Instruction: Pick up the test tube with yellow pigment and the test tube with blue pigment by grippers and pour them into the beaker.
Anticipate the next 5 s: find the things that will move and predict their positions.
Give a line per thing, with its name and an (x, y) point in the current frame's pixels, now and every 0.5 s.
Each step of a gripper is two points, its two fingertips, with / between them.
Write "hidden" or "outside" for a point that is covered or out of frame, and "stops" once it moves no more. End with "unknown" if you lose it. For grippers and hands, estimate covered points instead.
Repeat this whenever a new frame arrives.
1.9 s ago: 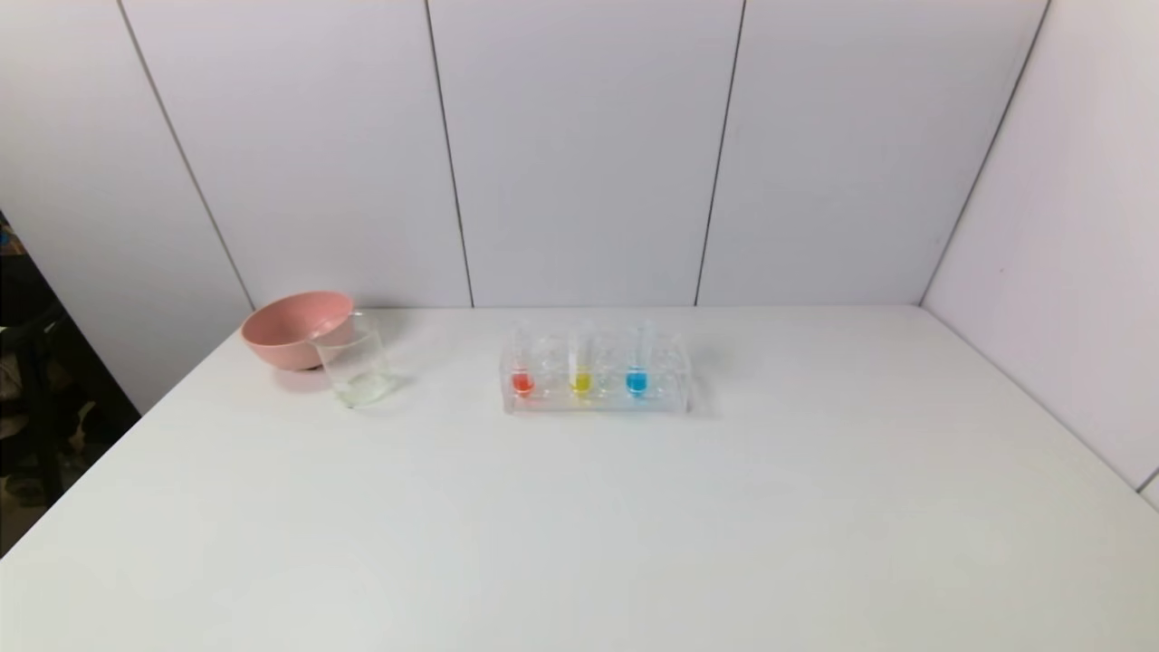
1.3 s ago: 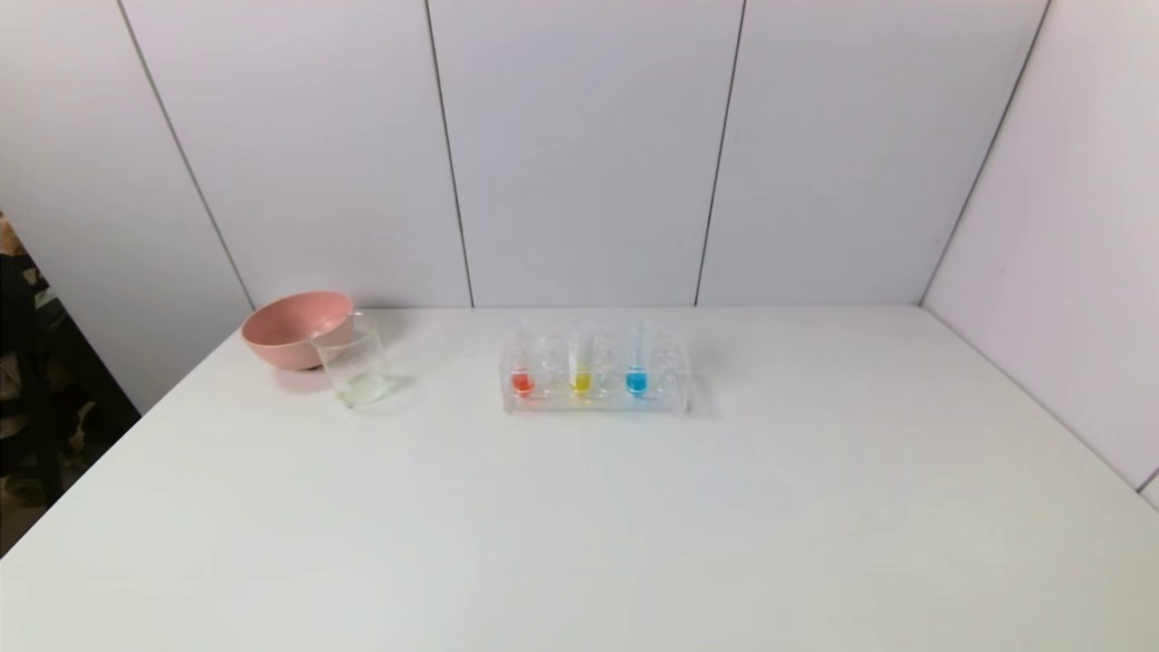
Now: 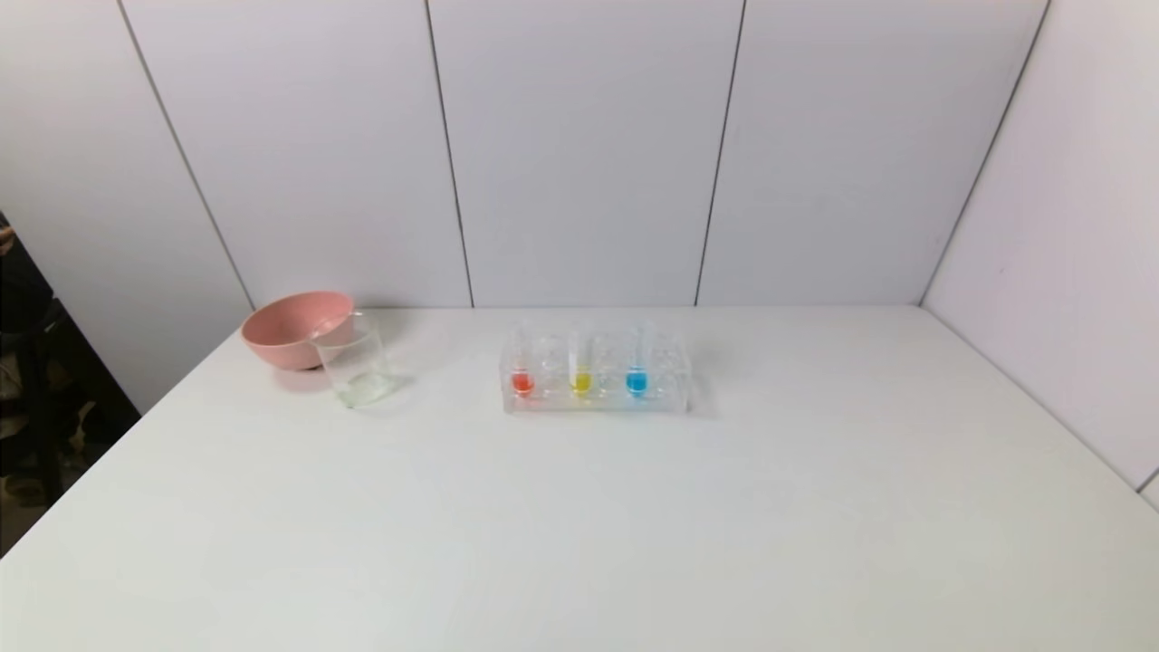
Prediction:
robot's left gripper: outside outside outside (38, 227)/(156, 219) (193, 244)/(289, 233) (277, 268)/(369, 263) (371, 279)/(465, 278) (438, 308)/(526, 310) (484, 325)/(569, 327) (518, 345)/(599, 349) (537, 353)/(613, 357)

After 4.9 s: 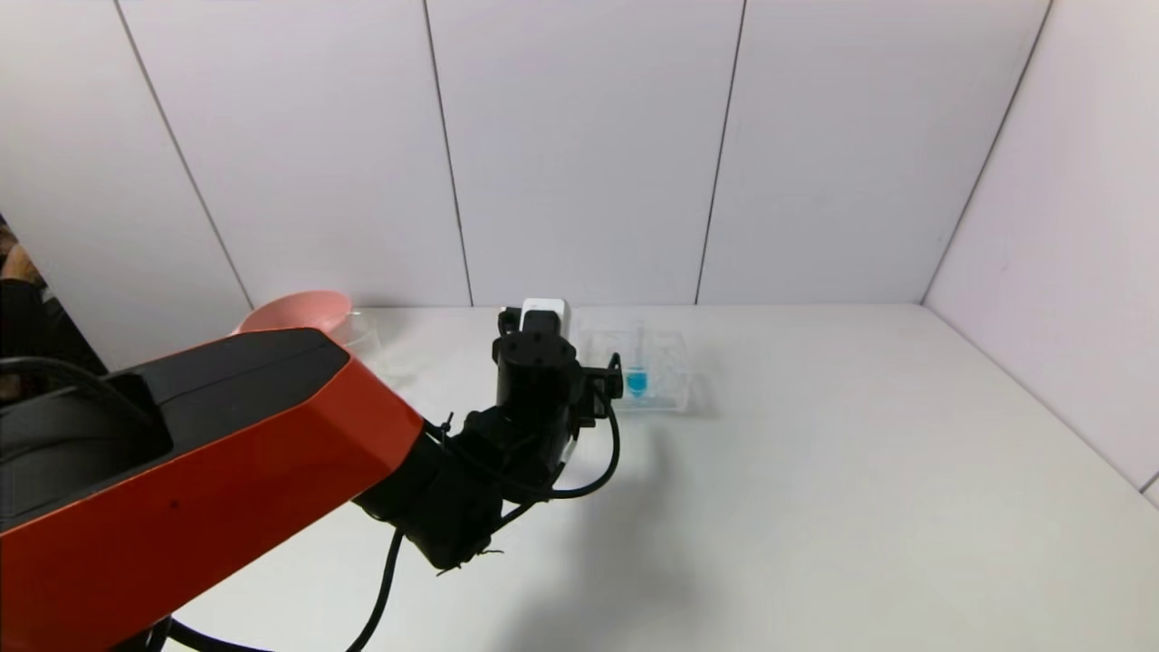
robot's left gripper: (535, 353)/(612, 356) (543, 353)/(616, 356) (537, 346)/(607, 347) (525, 342)/(593, 343) (517, 337)/(582, 337) (518, 340)/(580, 340) (534, 340)/(553, 340) (534, 340)/(552, 340) (534, 340)/(552, 340) (533, 336)/(551, 336) (534, 322)/(554, 322)

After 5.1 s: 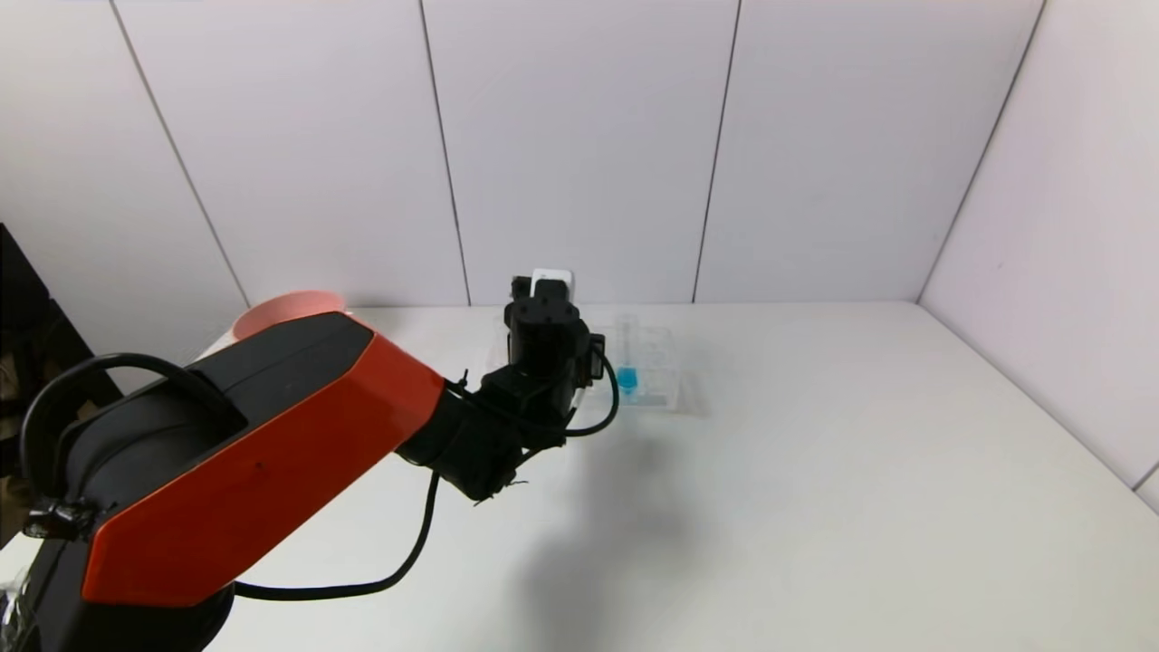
test tube with yellow pigment: hidden hidden hidden hidden hidden (485, 237) (415, 225) (325, 228) (234, 238) (174, 246) (174, 253)
robot's left gripper: (535, 319)/(555, 320) (537, 306)/(557, 307) (537, 293)/(557, 295) (538, 275)/(559, 276) (536, 247)/(558, 249) (500, 221)/(523, 221) (411, 205)/(436, 204) (325, 209)/(349, 207) (228, 222)/(253, 219) (178, 232)/(202, 229) (179, 236)/(203, 235)

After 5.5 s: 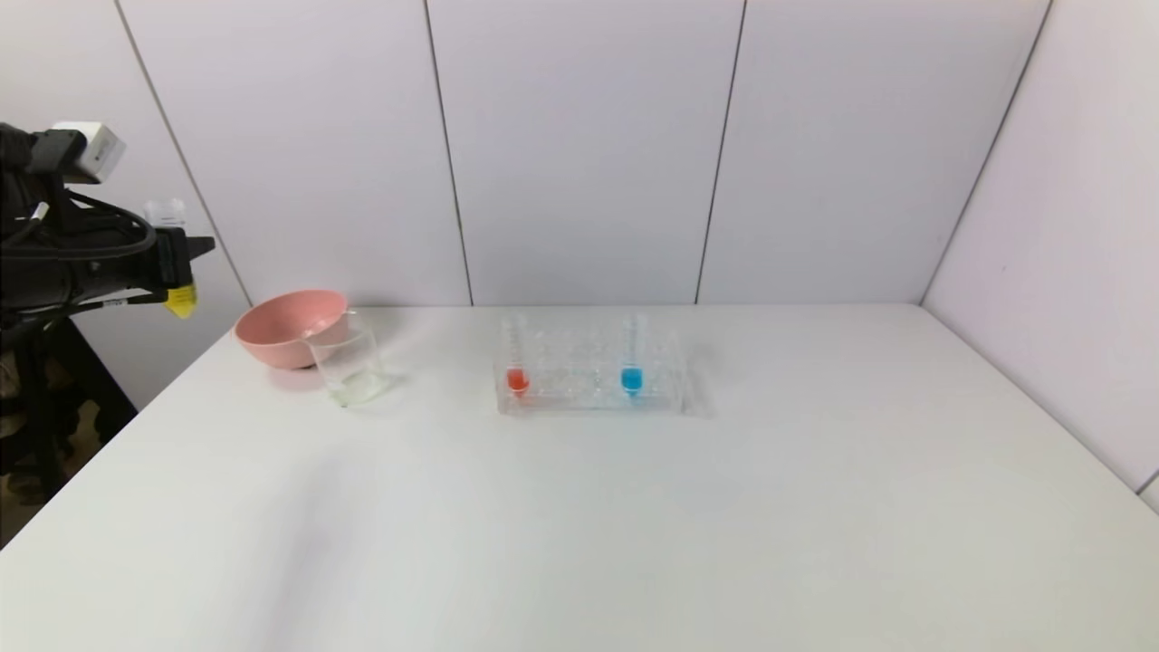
test tube with yellow pigment: (174, 259) (180, 258) (190, 259) (195, 264) (192, 279) (200, 288) (215, 288) (226, 292) (239, 294) stops
robot's left gripper: (180, 241)/(204, 242) (193, 253)/(215, 257) (206, 243)/(223, 252) (219, 254)/(230, 267) (219, 268)/(226, 285) (226, 278)/(230, 296) (239, 279)/(242, 298) (253, 285)/(254, 304) (265, 287)/(265, 306) stops

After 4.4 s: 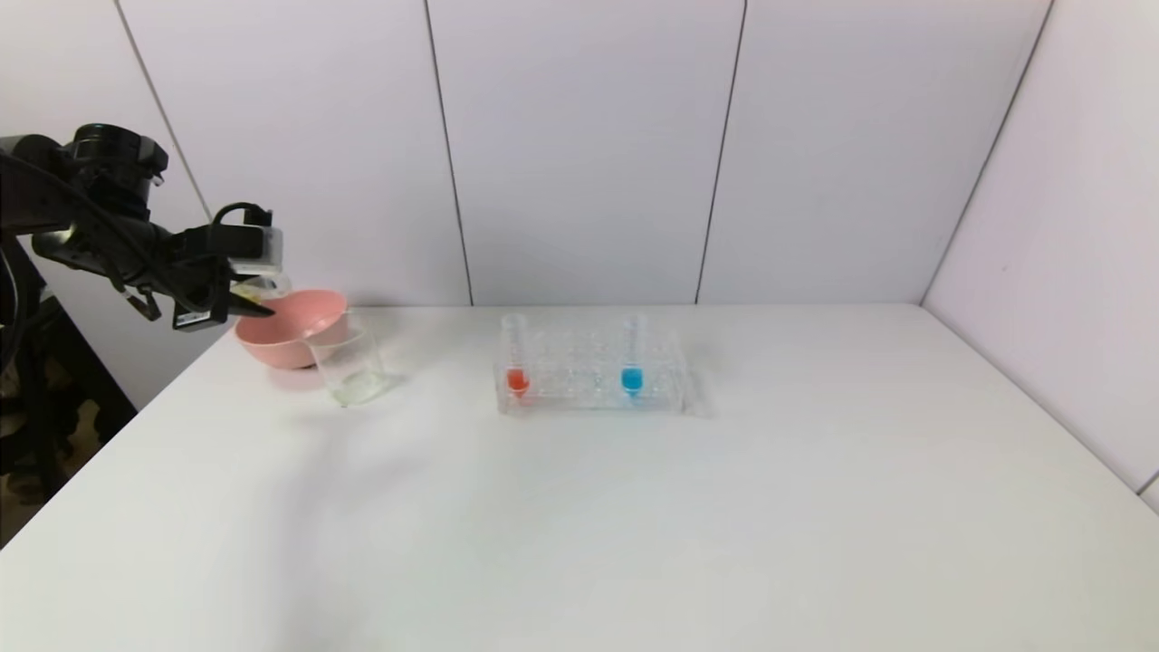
test tube with yellow pigment: (241, 295) (244, 295) (247, 296) (249, 298) (251, 299) (253, 299) (252, 301) (254, 303) (259, 308) stops
robot's left gripper: (269, 289)/(269, 308) (274, 289)/(273, 308) (274, 289)/(272, 308) (278, 294)/(276, 314) (279, 294)/(276, 313) (278, 300)/(275, 320) (277, 302)/(274, 321) (276, 305)/(272, 325) stops

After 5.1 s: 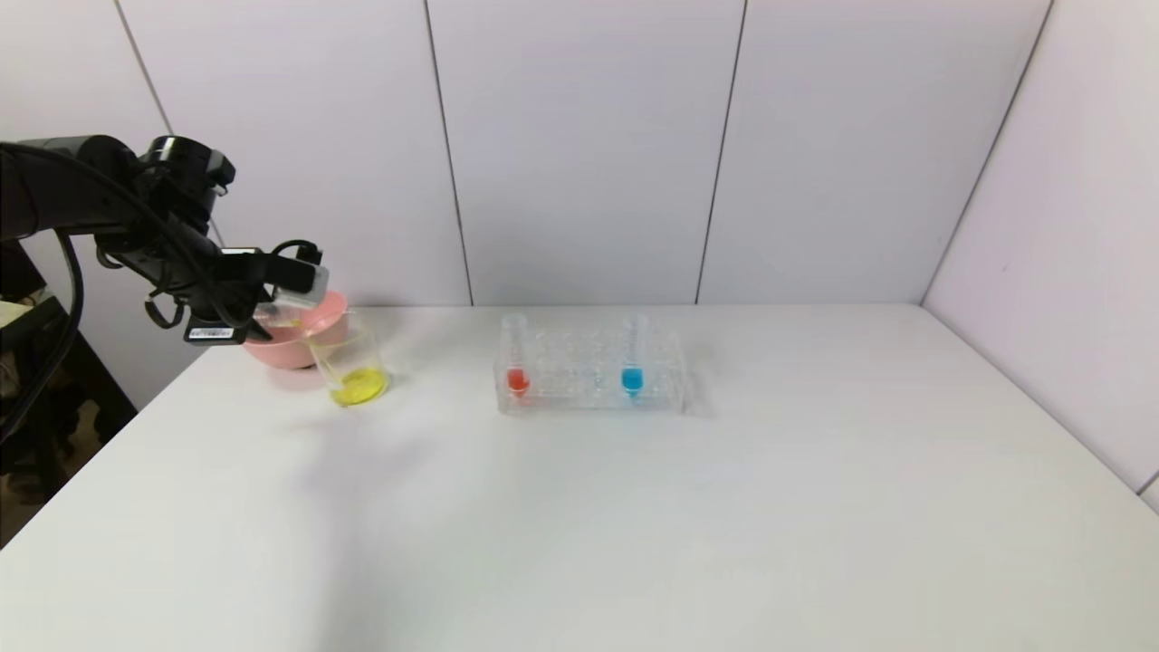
test tube with yellow pigment: (261, 310) (266, 313) (270, 315) (273, 316) (272, 314) (259, 302) (242, 273) (238, 236) (265, 255) (289, 286) (298, 305)
robot's left gripper: (272, 313)/(268, 332) (275, 314)/(271, 333) (275, 316)/(272, 336) (274, 317)/(270, 336) (273, 317)/(269, 336) (269, 309)/(267, 328) (255, 271)/(264, 284) (250, 217)/(264, 222) (277, 237)/(291, 240) (299, 272)/(312, 273) (286, 266)/(321, 270)

